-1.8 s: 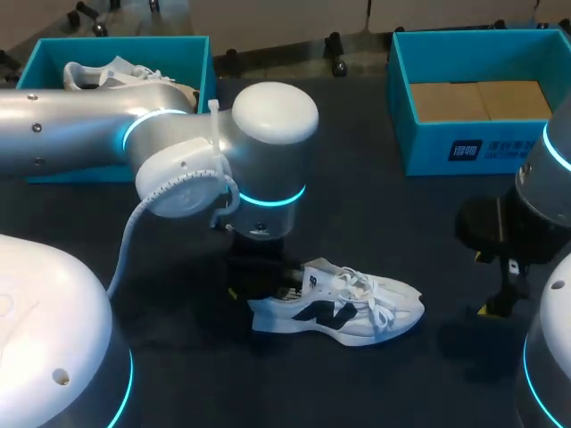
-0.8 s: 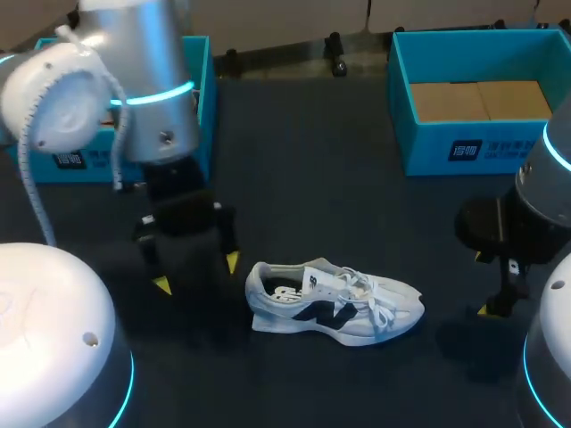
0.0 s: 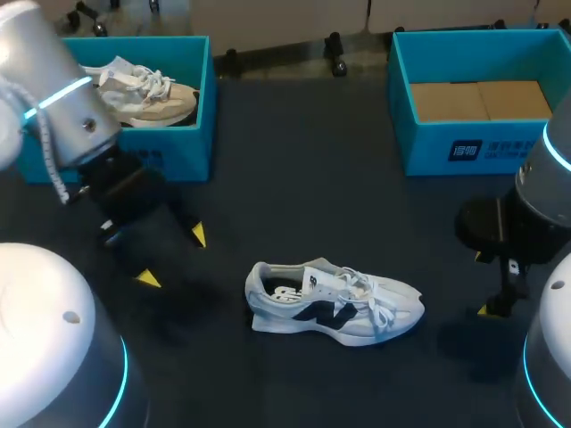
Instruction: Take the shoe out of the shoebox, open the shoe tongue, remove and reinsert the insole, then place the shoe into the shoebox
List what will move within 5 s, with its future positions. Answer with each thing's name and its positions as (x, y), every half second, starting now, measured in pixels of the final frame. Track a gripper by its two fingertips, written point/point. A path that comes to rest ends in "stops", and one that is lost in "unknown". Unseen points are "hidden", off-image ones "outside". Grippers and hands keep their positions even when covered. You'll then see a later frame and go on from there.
robot's left gripper: (198, 249)/(159, 285) (194, 264)/(170, 303) (186, 270)/(163, 306) (193, 278)/(170, 313) (201, 278)/(180, 314) (218, 279)/(204, 316) (231, 279)/(223, 317) (246, 275)/(239, 313) (254, 276)/(247, 315) (263, 279)/(255, 318) (268, 279)/(262, 318)

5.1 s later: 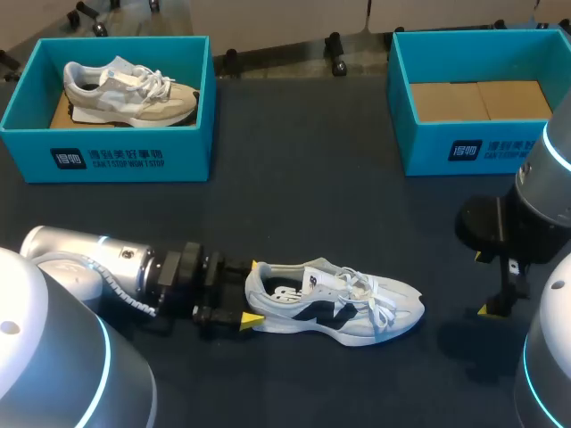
robot's left gripper: (269, 279)/(263, 318) (276, 280)/(269, 319) (281, 283)/(275, 322) (287, 283)/(283, 322) (290, 284)/(285, 320) stops
robot's right gripper: (485, 313)/(482, 265) (485, 313)/(482, 265) (485, 313)/(482, 265) (485, 313)/(482, 265) (485, 313)/(482, 265) (485, 313)/(482, 265) (484, 314)/(480, 266) (429, 280)/(451, 246) (390, 260)/(432, 243) (328, 251)/(381, 251) (302, 252)/(355, 248)

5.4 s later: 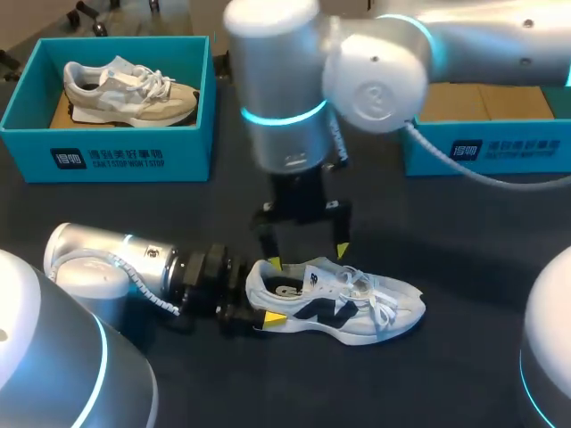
robot's right gripper: (283, 267)/(335, 256) (284, 282)/(332, 264) (295, 284)/(342, 265) (306, 286)/(352, 267) (315, 290)/(363, 274) (328, 285)/(379, 276) (339, 281)/(390, 279) (351, 278)/(373, 280) (363, 281)/(365, 282) (387, 284)/(389, 284) (404, 291)/(406, 291)

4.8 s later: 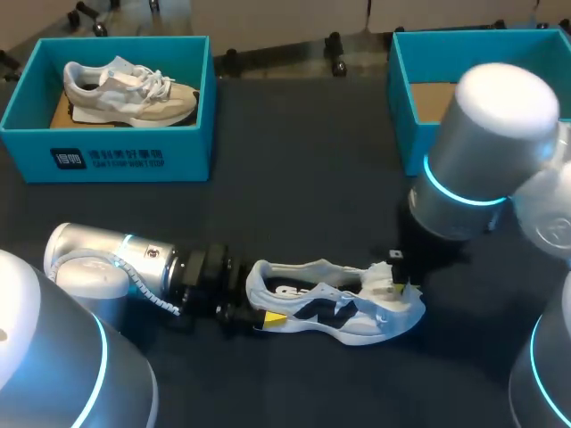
robot's right gripper: (400, 289)/(401, 289) (401, 296)/(405, 296) (386, 279)/(424, 285) (360, 225)/(403, 220) (344, 219)/(348, 215) (321, 229)/(321, 229) (304, 259)/(304, 259) (300, 263)/(300, 263) (291, 285)/(291, 285) (301, 286)/(301, 286) (310, 286)/(310, 286)

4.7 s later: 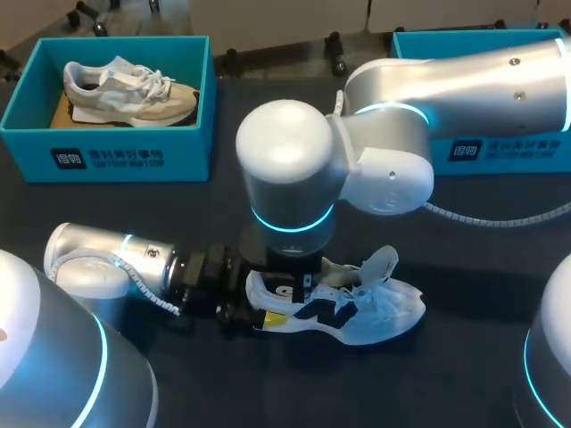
robot's right gripper: (306, 284)/(306, 284) (316, 291)/(316, 291) (326, 303)/(327, 291) (325, 312)/(330, 287) (325, 313)/(329, 294) (319, 313)/(322, 304) (315, 317)/(316, 314) (313, 315)/(314, 313) (316, 311)/(317, 309) (321, 305)/(322, 301) (313, 297)/(316, 273)

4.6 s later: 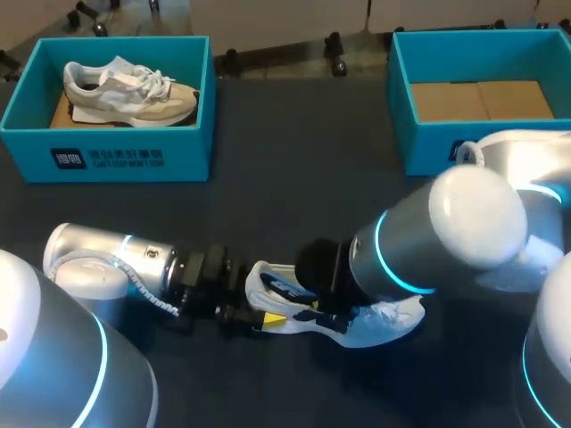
robot's right gripper: (319, 303)/(321, 291) (312, 296)/(315, 273) (306, 289)/(308, 270) (301, 281)/(301, 281) (302, 274)/(302, 274) (295, 275)/(297, 265) (282, 290)/(286, 271) (286, 288)/(289, 270) (289, 292)/(293, 275) (293, 290)/(296, 273) (295, 290)/(299, 274)

